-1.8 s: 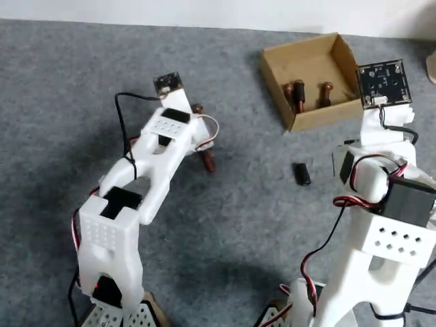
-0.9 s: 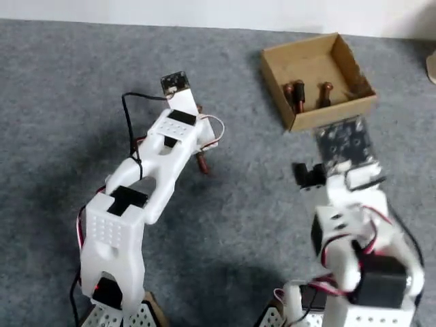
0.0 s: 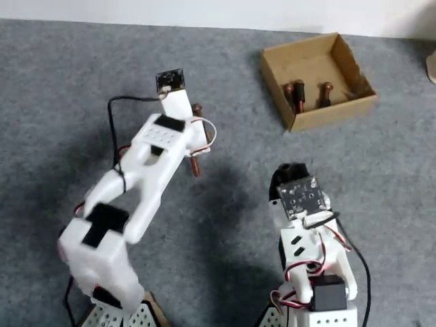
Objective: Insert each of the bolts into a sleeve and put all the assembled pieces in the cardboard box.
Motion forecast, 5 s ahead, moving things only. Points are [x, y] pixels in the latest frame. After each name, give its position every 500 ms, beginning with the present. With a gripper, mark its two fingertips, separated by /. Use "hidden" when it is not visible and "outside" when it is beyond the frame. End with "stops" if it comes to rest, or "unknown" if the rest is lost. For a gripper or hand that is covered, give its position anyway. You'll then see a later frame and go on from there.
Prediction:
copper bolt: [193, 155] [199, 154] [205, 152] [213, 151] [218, 153] [224, 162] [236, 175] [254, 184] [270, 192] [278, 193] [292, 164]
black sleeve: [287, 177] [270, 181] [252, 184] [238, 187] [236, 189] [237, 190] [244, 188] [256, 188] [269, 190] [277, 191] [291, 162]
left gripper: [186, 145]/[195, 143] [192, 143]/[201, 140] [198, 141]/[207, 137] [205, 139]/[215, 134] [209, 140]/[220, 135] [214, 150]/[226, 145] [224, 161]/[238, 158] [226, 164]/[255, 174] [218, 162]/[267, 184] [189, 159]/[250, 166] [171, 175]/[232, 176]
right gripper: [279, 170]/[294, 166] [261, 174]/[276, 170] [244, 178]/[258, 174] [230, 182]/[244, 177] [226, 184]/[241, 178] [227, 183]/[242, 178] [234, 182]/[249, 177] [246, 180]/[262, 175] [258, 181]/[274, 175] [265, 183]/[281, 178] [282, 156]/[297, 153]

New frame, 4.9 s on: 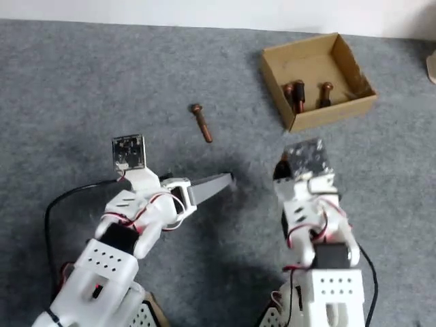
copper bolt: [290, 174] [301, 127] [306, 106] [308, 103] [309, 101] hidden hidden hidden hidden hidden hidden
black sleeve: [289, 172] [300, 124] hidden hidden hidden hidden hidden hidden hidden hidden hidden
left gripper: [171, 176]/[232, 175] [172, 173]/[233, 178] [173, 172]/[234, 181] [173, 173]/[234, 182] [174, 173]/[235, 184] stops
right gripper: [279, 165]/[295, 161] [292, 120]/[307, 118] [299, 101]/[313, 100] [301, 100]/[315, 99] [304, 98]/[317, 98] [304, 99]/[321, 99] [303, 110]/[322, 110] [302, 127]/[321, 128] [300, 144]/[320, 145] [300, 159]/[319, 160] [299, 174]/[319, 175]

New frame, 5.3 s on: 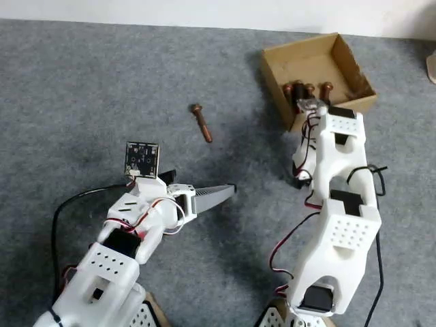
black sleeve: [302, 174] [302, 174] hidden hidden hidden hidden [296, 170] [292, 175] hidden hidden hidden
left gripper: [175, 173]/[236, 187] [175, 173]/[236, 187] [175, 173]/[236, 187] [175, 173]/[236, 187] [175, 173]/[236, 187] [175, 173]/[236, 187] [175, 173]/[236, 187] [167, 173]/[230, 183] [162, 160]/[224, 164] [166, 138]/[223, 137] [177, 125]/[202, 120]
right gripper: [299, 183]/[318, 184] [296, 180]/[315, 181] [300, 162]/[318, 164] [294, 171]/[313, 173] [291, 170]/[310, 172] [289, 170]/[308, 172] [289, 171]/[307, 173] [286, 176]/[301, 178] [285, 177]/[299, 178] stops

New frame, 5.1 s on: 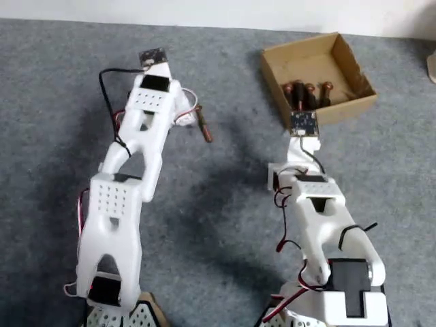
copper bolt: [202, 123] [202, 123] [203, 123] [204, 123] [204, 123] [204, 123] [196, 127] [190, 129] [188, 130] [183, 132] [176, 130]
left gripper: [178, 123]/[196, 117] [181, 119]/[200, 112] [186, 119]/[202, 114] [188, 119]/[203, 114] [190, 120]/[215, 117] [192, 120]/[218, 119] [187, 123]/[203, 119] [184, 124]/[193, 120] [183, 123]/[192, 121] [178, 123]/[187, 122] [170, 120]/[179, 119]
right gripper: [285, 175]/[298, 175] [285, 175]/[298, 175] [285, 175]/[298, 175] [285, 175]/[298, 175] [285, 175]/[298, 175] [285, 175]/[298, 175] [285, 175]/[298, 175] [285, 175]/[298, 175] [284, 174]/[298, 174] [274, 174]/[287, 173] [256, 168]/[270, 166]

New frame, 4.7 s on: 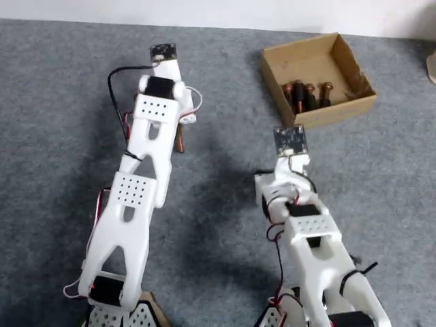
copper bolt: [178, 133] [174, 127] [173, 119] [174, 121] [180, 123] [190, 126] [197, 119] [202, 114] [212, 123] [217, 132] [217, 141]
black sleeve: hidden [259, 168] [243, 174] [238, 175] [230, 170] [219, 162] [218, 159] [219, 161] hidden hidden [219, 164]
left gripper: [173, 123]/[183, 122] [168, 118]/[177, 117] [167, 108]/[177, 107] [169, 110]/[179, 109] [176, 111]/[186, 111] [187, 111]/[197, 112] [192, 103]/[203, 103] [196, 99]/[207, 97] [206, 108]/[218, 105] [212, 119]/[224, 114] [210, 127]/[223, 124]
right gripper: [263, 174]/[277, 172] [251, 164]/[265, 161] [236, 168]/[249, 163] [230, 170]/[244, 164] [222, 165]/[236, 159] [212, 156]/[225, 150] [210, 153]/[224, 146] [211, 155]/[225, 148] [211, 157]/[225, 151] stops

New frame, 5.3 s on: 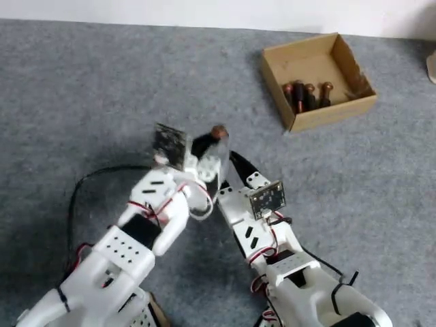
copper bolt: [221, 151] [224, 165] [256, 174] [278, 155] hidden hidden [320, 83] hidden hidden hidden [323, 97]
black sleeve: hidden [224, 166] [255, 172] [276, 152] hidden hidden hidden hidden hidden hidden hidden
left gripper: [214, 137]/[227, 136] [185, 145]/[233, 155] [179, 161]/[239, 180] [178, 165]/[240, 185] [178, 165]/[240, 186] [178, 165]/[240, 186] [178, 165]/[240, 186] [178, 166]/[240, 187] [178, 166]/[240, 188] [170, 177]/[233, 195] [166, 177]/[231, 196]
right gripper: [215, 157]/[230, 152] [214, 159]/[229, 152] [246, 166]/[262, 162] [268, 146]/[284, 144] [289, 114]/[304, 111] [305, 88]/[320, 87] [313, 74]/[327, 75] [314, 81]/[329, 82] [316, 87]/[330, 89] [316, 128]/[334, 130] [316, 165]/[334, 168]

